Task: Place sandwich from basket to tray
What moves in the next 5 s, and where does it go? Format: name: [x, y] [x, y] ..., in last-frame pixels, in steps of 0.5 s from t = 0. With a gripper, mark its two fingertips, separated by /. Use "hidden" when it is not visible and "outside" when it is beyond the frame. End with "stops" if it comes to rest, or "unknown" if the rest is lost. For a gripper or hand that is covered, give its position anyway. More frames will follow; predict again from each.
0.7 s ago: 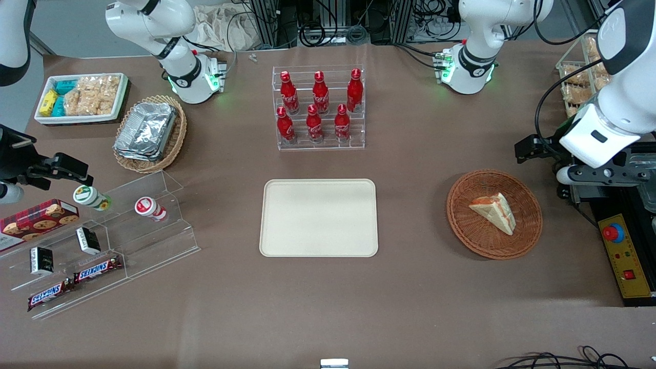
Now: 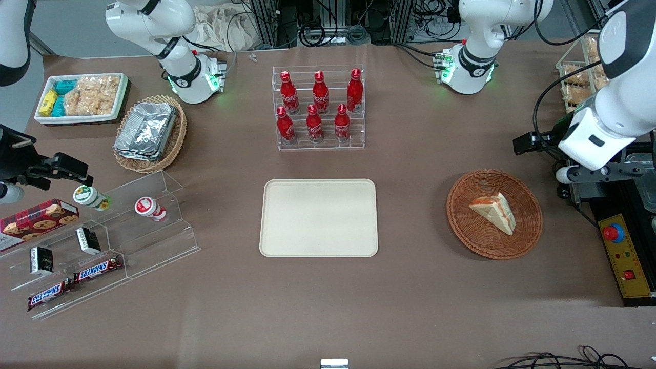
triangular sandwich: [495, 212] [495, 212] [495, 212] [495, 212] [495, 214] [505, 197] [481, 186] [413, 202] [393, 206] [378, 209] [364, 213]
gripper: [517, 157]/[556, 153] [508, 180]/[537, 163] [496, 201]/[514, 180] [492, 213]/[508, 193] [491, 216]/[499, 204] [506, 200]/[511, 195] [477, 179]/[484, 177] [409, 188]/[416, 188] [364, 200]/[371, 200] [356, 208]/[368, 209] [357, 216]/[386, 214]

